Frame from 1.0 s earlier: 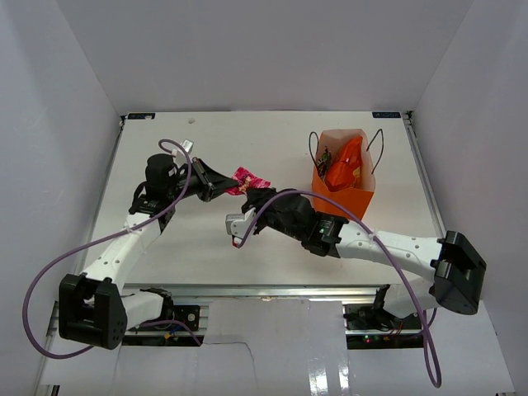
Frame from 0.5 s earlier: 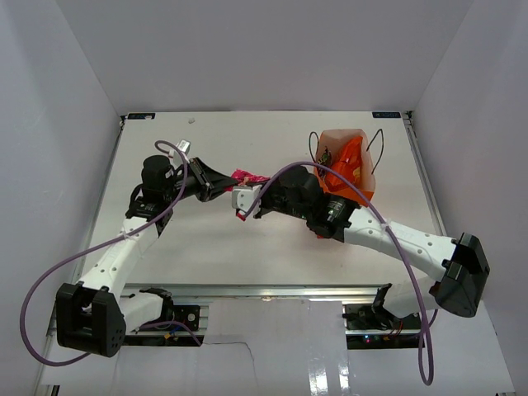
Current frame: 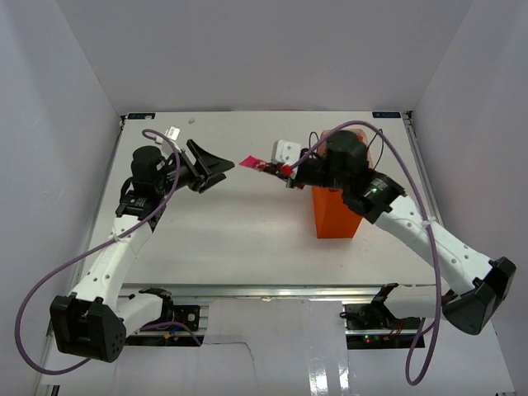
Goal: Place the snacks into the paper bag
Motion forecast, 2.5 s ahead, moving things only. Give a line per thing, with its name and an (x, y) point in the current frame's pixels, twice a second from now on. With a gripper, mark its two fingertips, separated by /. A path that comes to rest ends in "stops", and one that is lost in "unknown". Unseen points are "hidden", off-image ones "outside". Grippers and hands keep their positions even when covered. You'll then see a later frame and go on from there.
pink snack packet: (257, 165) (337, 130) (332, 141) (326, 152) stops
robot's left gripper: (225, 175)/(233, 164) (210, 174)/(222, 171) (209, 179)/(222, 176) (207, 183)/(220, 181) (188, 177)/(210, 179) (188, 177)/(210, 177)
robot's right gripper: (264, 168)/(265, 166) (336, 135)/(338, 134) (335, 143)/(339, 144) (324, 146)/(344, 146) (360, 143)/(394, 132) (398, 169)/(435, 168)

